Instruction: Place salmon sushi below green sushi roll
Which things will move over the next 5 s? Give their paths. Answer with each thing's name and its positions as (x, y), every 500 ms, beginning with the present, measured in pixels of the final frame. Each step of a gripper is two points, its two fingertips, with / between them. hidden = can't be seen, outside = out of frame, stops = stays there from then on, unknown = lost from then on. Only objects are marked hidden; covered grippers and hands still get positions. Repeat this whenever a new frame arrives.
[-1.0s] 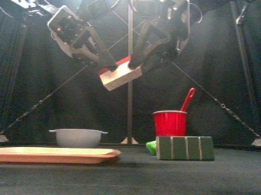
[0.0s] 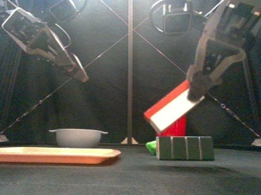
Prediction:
salmon sushi block: (173, 107) (180, 118) (186, 129) (192, 140) (197, 146) (204, 152) (204, 152) (205, 152) stops
robot's right gripper: (190, 78)/(184, 94) (200, 104)/(193, 115) (207, 111)/(200, 121) (212, 122)/(205, 129) (221, 134)/(210, 138) (226, 143)/(213, 143) (201, 132)/(190, 133) (198, 134)/(186, 135) (212, 143)/(199, 142) (223, 144)/(207, 143) (210, 118)/(200, 122)

